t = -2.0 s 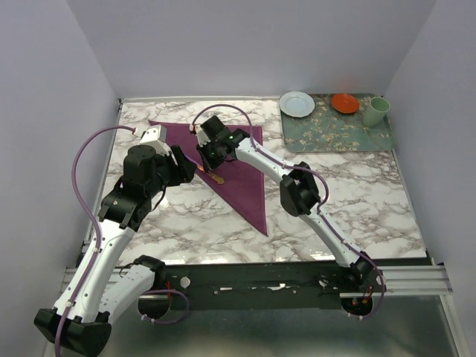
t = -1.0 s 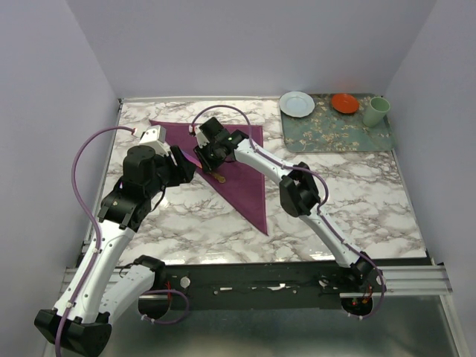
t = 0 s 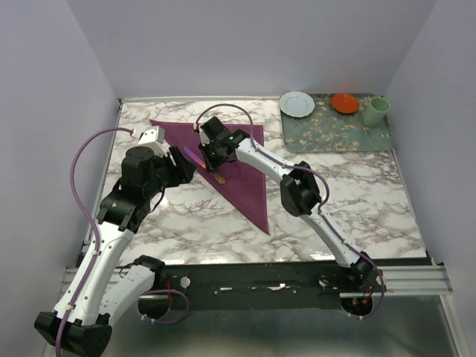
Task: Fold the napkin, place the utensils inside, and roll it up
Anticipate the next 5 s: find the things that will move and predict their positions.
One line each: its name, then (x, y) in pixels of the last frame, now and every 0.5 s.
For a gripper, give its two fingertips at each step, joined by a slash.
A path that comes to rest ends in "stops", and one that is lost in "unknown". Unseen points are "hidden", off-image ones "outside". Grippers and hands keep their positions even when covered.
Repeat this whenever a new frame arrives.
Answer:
purple cloth napkin: (228, 160) (228, 160) (228, 160) (228, 160) (228, 160) (228, 160) (228, 160) (228, 160) (232, 163) (235, 164) (236, 165)
robot's left gripper: (179, 167)/(194, 165) (179, 168)/(194, 165) (175, 168)/(194, 162) (160, 157)/(170, 146) (148, 130)/(153, 123) (148, 126)/(151, 120) (151, 123)/(153, 119) (152, 117)/(152, 117) (190, 113)/(190, 113) (221, 146)/(221, 146) (221, 161)/(221, 161)
robot's right gripper: (208, 170)/(208, 170) (206, 171)/(206, 171) (205, 172)/(209, 170) (239, 176)/(248, 172) (257, 181)/(266, 177) (260, 180)/(269, 176) (261, 183)/(270, 179) (261, 183)/(270, 180) (268, 184)/(277, 182) (271, 191)/(281, 189) (267, 193)/(276, 191)

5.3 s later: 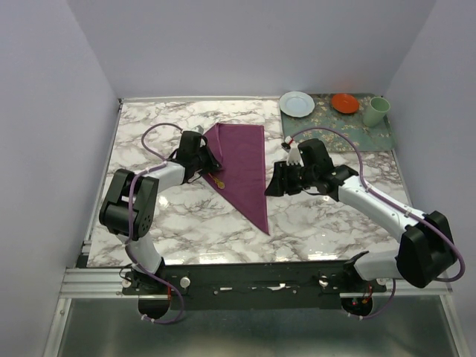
robot's left gripper: (220, 166)/(220, 166) (218, 166)/(218, 166) (217, 171)/(218, 170) (207, 171)/(222, 165) (224, 170)/(235, 169) (260, 209)/(267, 219) (262, 231)/(266, 244) (262, 229)/(265, 238) (265, 229)/(265, 229) (258, 203)/(258, 203) (228, 169)/(228, 169)
robot's right gripper: (266, 192)/(275, 191) (265, 193)/(274, 191) (264, 194)/(273, 193) (264, 193)/(273, 192) (278, 187)/(287, 187) (300, 190)/(311, 192) (301, 193)/(311, 195) (301, 195)/(311, 196) (300, 197)/(310, 198) (298, 198)/(309, 200) (297, 199)/(307, 201)

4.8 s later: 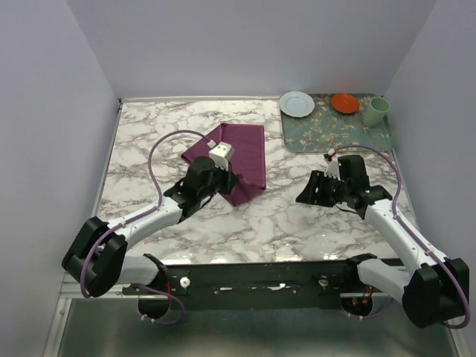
robot's left gripper: (239, 179)/(239, 179) (221, 159)/(221, 159) (206, 140)/(206, 140) (200, 142)/(200, 142) (196, 145)/(196, 145) (190, 146)/(190, 146) (189, 150)/(189, 150) (186, 153)/(186, 153) (176, 153)/(185, 145) (164, 178)/(172, 169) (164, 182)/(171, 173)
robot's right gripper: (298, 198)/(308, 200) (296, 198)/(306, 200) (296, 198)/(306, 200) (292, 199)/(301, 201) (280, 187)/(290, 189) (263, 174)/(274, 176) (258, 171)/(268, 172) (244, 174)/(254, 174) (222, 180)/(234, 172) (201, 174)/(215, 163) (202, 184)/(214, 174)

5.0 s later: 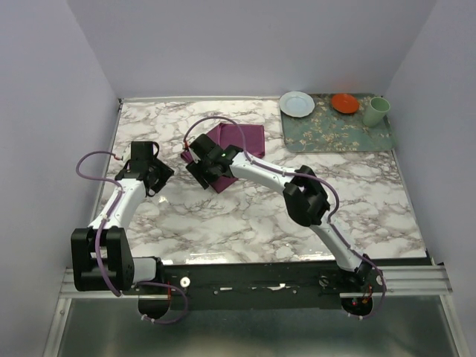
purple cloth napkin: (228, 154) (227, 154) (227, 155) (226, 157) (224, 160) (218, 165) (217, 167) stops
robot's left gripper: (164, 182)/(171, 173) (164, 183)/(171, 174) (164, 185)/(171, 175) (165, 187)/(173, 176) (166, 187)/(175, 175) (178, 195)/(186, 181) (181, 192)/(189, 179) (181, 195)/(188, 181) (183, 188)/(190, 176) (186, 184)/(187, 182) (186, 183)/(186, 183)
robot's right gripper: (202, 184)/(214, 174) (203, 185)/(214, 175) (205, 185)/(213, 178) (208, 184)/(212, 181) (209, 186)/(212, 184) (204, 193)/(206, 192) stops

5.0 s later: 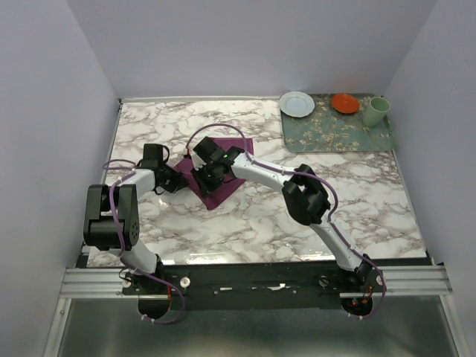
purple cloth napkin: (216, 169) (216, 169) (216, 170) (216, 170) (216, 171) (215, 172) (213, 173) (210, 176) stops
robot's left gripper: (186, 183)/(186, 183) (186, 184)/(186, 184) (185, 186)/(185, 186) (185, 185)/(185, 185) (185, 187)/(185, 187) (172, 192)/(176, 182) (164, 191)/(171, 181) (175, 197)/(181, 188) (181, 197)/(186, 190) (174, 195)/(180, 186) (146, 191)/(153, 181)
robot's right gripper: (203, 196)/(205, 195) (199, 197)/(208, 189) (195, 201)/(204, 192) (197, 201)/(205, 194) (199, 201)/(203, 196) (199, 200)/(201, 198) (199, 199)/(199, 199) (200, 205)/(200, 205) (200, 207)/(200, 207) (194, 209)/(200, 205) (196, 206)/(207, 197)

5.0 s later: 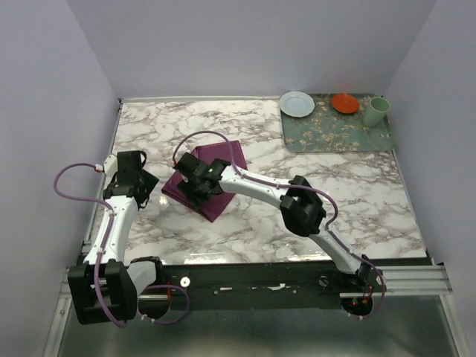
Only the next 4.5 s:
robot's left gripper: (145, 191)/(152, 182) (138, 193)/(144, 183) (137, 194)/(142, 184) (137, 194)/(143, 185) (137, 194)/(143, 184) (138, 195)/(144, 185) (135, 196)/(140, 186) (135, 197)/(140, 187) (145, 205)/(151, 195) (165, 205)/(172, 195)
robot's right gripper: (196, 206)/(206, 196) (192, 208)/(201, 198) (194, 210)/(200, 203) (193, 212)/(201, 204) (195, 210)/(201, 203) (195, 210)/(200, 202) (195, 210)/(198, 206) (196, 208)/(196, 208) (196, 207)/(196, 207) (201, 209)/(201, 209)

